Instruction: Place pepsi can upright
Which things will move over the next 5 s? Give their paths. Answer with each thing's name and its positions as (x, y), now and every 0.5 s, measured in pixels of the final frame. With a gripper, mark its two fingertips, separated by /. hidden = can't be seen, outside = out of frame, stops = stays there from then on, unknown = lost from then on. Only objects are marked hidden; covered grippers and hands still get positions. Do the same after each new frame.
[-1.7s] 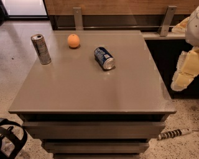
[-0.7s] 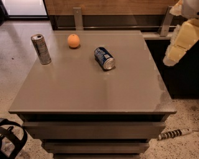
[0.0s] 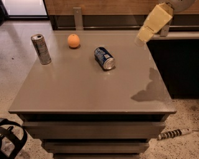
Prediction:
robot gripper: (138, 43)/(162, 4) (120, 33)/(154, 13) (109, 33)/(147, 19) (101, 37)/(139, 23) (93, 42)/(132, 27) (87, 48)/(125, 32) (83, 52)/(121, 37) (82, 55)/(118, 42) (84, 57)/(120, 45) (86, 57)/(119, 47) (90, 58)/(116, 49)

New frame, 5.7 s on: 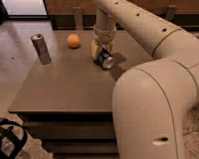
blue pepsi can: (104, 57) (104, 57) (104, 56) (107, 54) (111, 51) (113, 46) (114, 44) (114, 44) (114, 47) (116, 47) (118, 44)
robot gripper: (95, 59)/(111, 52) (95, 59)/(110, 52) (96, 58)/(111, 51) (98, 55)/(112, 49) (102, 51)/(114, 45) (105, 47)/(114, 41) (106, 45)/(114, 39) (107, 45)/(114, 39) (107, 47)/(114, 40) (109, 47)/(116, 40) (112, 44)/(118, 37)

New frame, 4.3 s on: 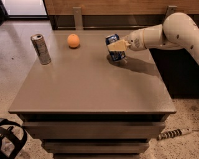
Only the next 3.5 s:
robot gripper: (109, 48)/(116, 41) (111, 45)/(118, 38) (111, 45)/(118, 37) (111, 46)/(119, 38) (111, 48)/(119, 40) (111, 50)/(119, 42) stops

